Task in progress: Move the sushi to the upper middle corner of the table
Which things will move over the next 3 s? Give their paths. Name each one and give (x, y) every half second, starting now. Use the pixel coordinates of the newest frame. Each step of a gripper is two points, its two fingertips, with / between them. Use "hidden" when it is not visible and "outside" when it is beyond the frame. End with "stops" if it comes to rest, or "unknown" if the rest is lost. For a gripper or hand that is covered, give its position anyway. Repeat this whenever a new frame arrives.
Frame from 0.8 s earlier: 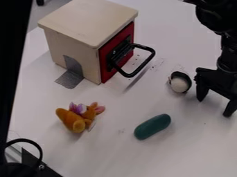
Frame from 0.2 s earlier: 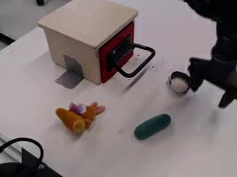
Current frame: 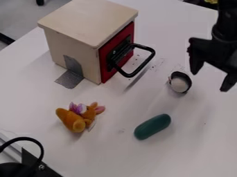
black and white sushi toy: (180, 82) (180, 82) (183, 83) (186, 84) (200, 63) (212, 44) (208, 56)
black robot gripper: (194, 74)/(223, 91) (177, 67)/(206, 81) (172, 76)/(198, 89) (175, 84)/(196, 94) (189, 64)/(209, 71) (202, 46)/(221, 51) (197, 57)/(217, 64)

